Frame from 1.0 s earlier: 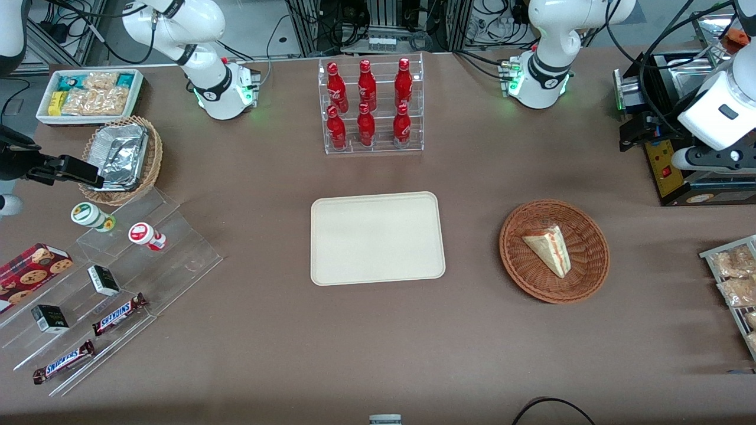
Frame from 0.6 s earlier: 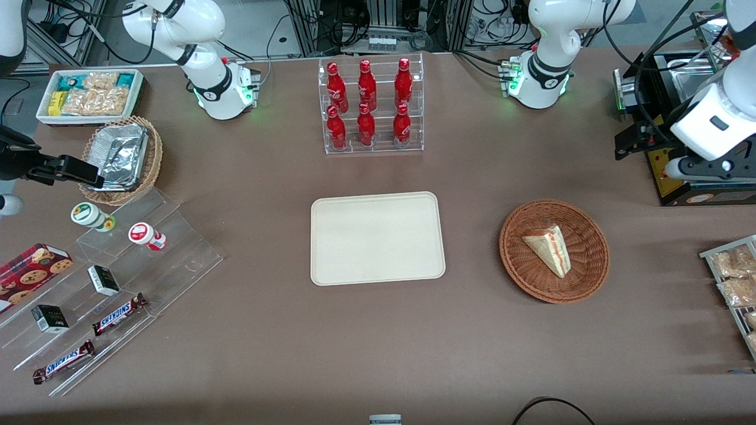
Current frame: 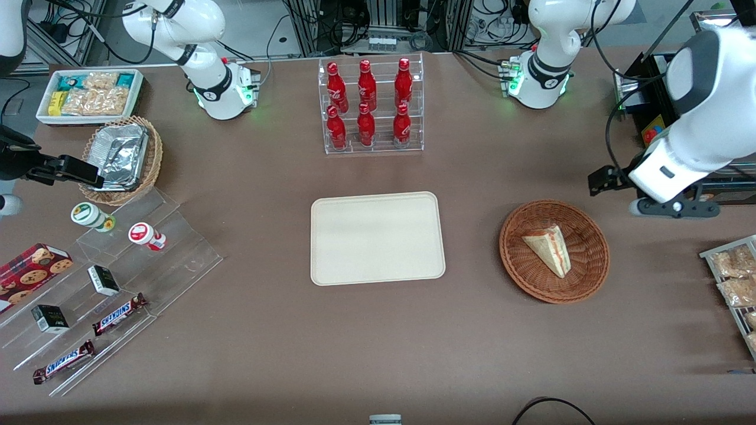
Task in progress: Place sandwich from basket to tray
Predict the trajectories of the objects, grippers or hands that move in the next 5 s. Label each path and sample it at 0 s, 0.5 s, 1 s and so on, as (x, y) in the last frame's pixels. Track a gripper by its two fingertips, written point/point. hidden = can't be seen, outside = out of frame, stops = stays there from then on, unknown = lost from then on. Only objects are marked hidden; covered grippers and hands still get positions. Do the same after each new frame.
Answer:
triangular sandwich: (548, 249) (548, 249) (548, 249) (548, 249) (548, 249) (548, 249) (548, 249) (539, 247) (516, 242) (465, 243) (411, 240)
gripper: (593, 192)/(636, 194) (575, 215)/(613, 217) (555, 227)/(591, 223) (548, 239)/(576, 224) (541, 244)/(565, 226) (536, 247)/(560, 228) (536, 245)/(554, 232) (543, 238)/(551, 233) (527, 226)/(533, 223) (463, 222)/(469, 221) (406, 221)/(411, 220)

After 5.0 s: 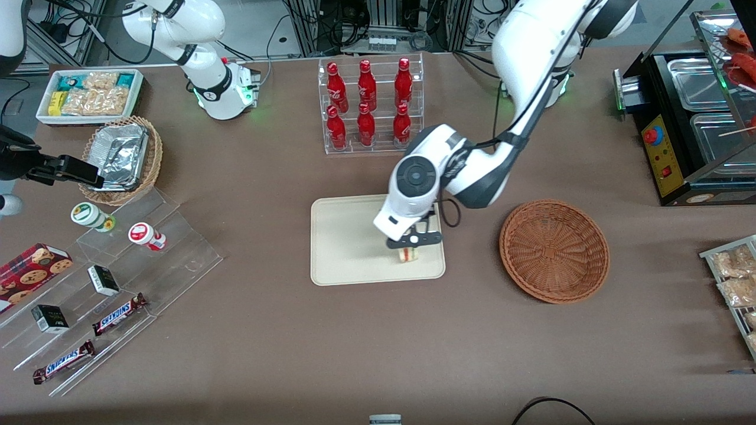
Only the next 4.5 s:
triangular sandwich: (406, 240) (375, 241) stops
gripper: (402, 221)/(407, 220) (370, 226)/(376, 225) (372, 230)/(377, 229) (371, 231)/(378, 230) (355, 235)/(384, 229) (364, 231)/(398, 226) (441, 235)/(482, 237) (488, 231)/(530, 234) (527, 214)/(572, 216) (578, 192)/(624, 194)

